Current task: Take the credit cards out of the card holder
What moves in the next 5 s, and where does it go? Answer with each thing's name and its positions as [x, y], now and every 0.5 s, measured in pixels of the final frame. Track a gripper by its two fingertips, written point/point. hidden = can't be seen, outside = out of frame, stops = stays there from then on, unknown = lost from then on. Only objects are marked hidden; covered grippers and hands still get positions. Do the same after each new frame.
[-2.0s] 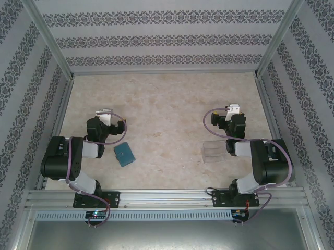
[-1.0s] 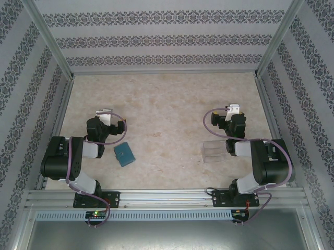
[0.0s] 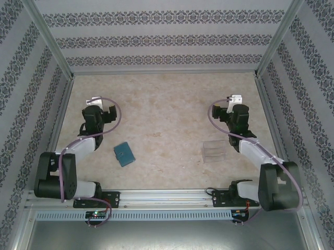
clear acrylic card stand: [214, 151] [214, 151] [214, 151] [214, 151] [214, 151] [212, 149] [200, 135] [186, 120] [176, 110] [175, 108] [174, 107]
robot's left gripper: [94, 107]/[112, 105] [97, 116]/[115, 111] [102, 122]/[120, 118] [98, 124]/[117, 122] [97, 124]/[116, 122] stops
robot's right gripper: [215, 105]/[234, 104] [206, 114]/[220, 115] [204, 136]/[211, 137] [200, 144]/[205, 145] [200, 147]/[203, 147] [200, 146]/[200, 146] [187, 129]/[187, 129] [172, 113]/[172, 113] [165, 106]/[165, 106] [164, 105]/[165, 105] [163, 102]/[163, 102]

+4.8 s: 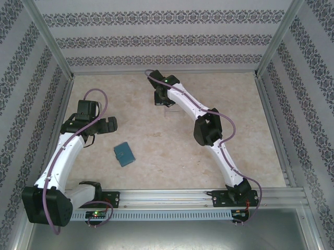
teal card holder: [124, 154] [124, 154] [124, 154] [124, 154] [124, 154] [124, 154] [124, 154] [124, 155] [130, 153] [157, 146] [162, 146]
robot's left gripper: [95, 125]/[114, 122] [96, 125]/[115, 123] [96, 125]/[115, 123] [96, 125]/[115, 123] [99, 131]/[117, 127] [112, 147]/[130, 141] [118, 159]/[135, 151] [120, 158]/[134, 152] [126, 156]/[139, 151] [152, 148]/[165, 147] [156, 148]/[173, 149]
robot's right gripper: [163, 103]/[164, 103] [162, 102]/[163, 102] [162, 103]/[163, 103] [160, 108]/[161, 108] [159, 106]/[163, 106] [162, 103]/[167, 103] [163, 106]/[167, 106] [163, 106]/[167, 106] [168, 110]/[173, 109] [186, 123]/[191, 124] [192, 132]/[197, 133]

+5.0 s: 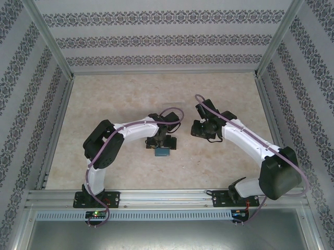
robot's left gripper: [156, 148]/[173, 149] [156, 144]/[168, 145] [158, 145]/[165, 146] [159, 146]/[163, 146] [164, 146]/[166, 146] [167, 147]/[168, 147] [163, 143]/[165, 143] [158, 145]/[166, 145] [161, 143]/[171, 143] [160, 144]/[166, 144] [159, 146]/[161, 146]
robot's right gripper: [192, 132]/[197, 133] [191, 132]/[196, 133] [191, 132]/[195, 133] [189, 136]/[193, 137] [175, 143]/[180, 145] [170, 146]/[174, 148] [173, 147]/[176, 148] [175, 147]/[179, 148] [178, 142]/[182, 143] [179, 143]/[183, 144] [175, 142]/[180, 143]

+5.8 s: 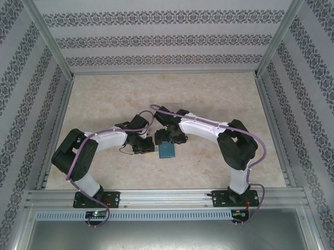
robot's right gripper: [158, 144]/[175, 142] [156, 141]/[172, 140] [156, 140]/[172, 138] [157, 140]/[173, 138] [158, 140]/[173, 138] [159, 139]/[174, 137] [161, 138]/[176, 136] [166, 144]/[181, 141] [159, 145]/[175, 143] [158, 147]/[174, 144] [158, 147]/[174, 145]

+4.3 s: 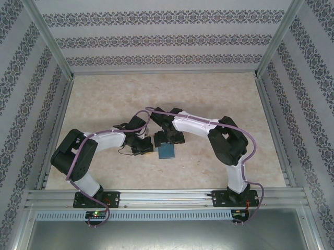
robot's left gripper: [153, 151]/[154, 151] [153, 151]/[154, 151] [153, 151]/[154, 151] [153, 150]/[153, 150] [153, 150]/[153, 150] [153, 150]/[153, 150] [153, 150]/[153, 150] [150, 147]/[153, 146] [161, 144]/[163, 143] [162, 149]/[164, 148] [163, 149]/[164, 148]
robot's right gripper: [159, 146]/[175, 144] [158, 147]/[174, 145] [159, 147]/[175, 145] [160, 146]/[176, 144] [164, 144]/[180, 141] [175, 145]/[190, 143] [183, 148]/[199, 145] [181, 149]/[196, 148] [176, 146]/[185, 147] [176, 143]/[179, 144] [175, 143]/[176, 143]

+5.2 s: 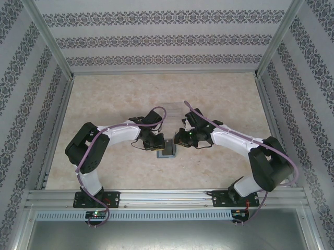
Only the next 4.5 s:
robot's right gripper: [174, 143]/[175, 143] [172, 142]/[174, 143] [172, 143]/[172, 143] [171, 143]/[171, 143] [181, 146]/[192, 146] [186, 148]/[188, 147] [179, 150]/[181, 150] [172, 146]/[177, 148] [172, 148]/[175, 149] [169, 147]/[172, 148]

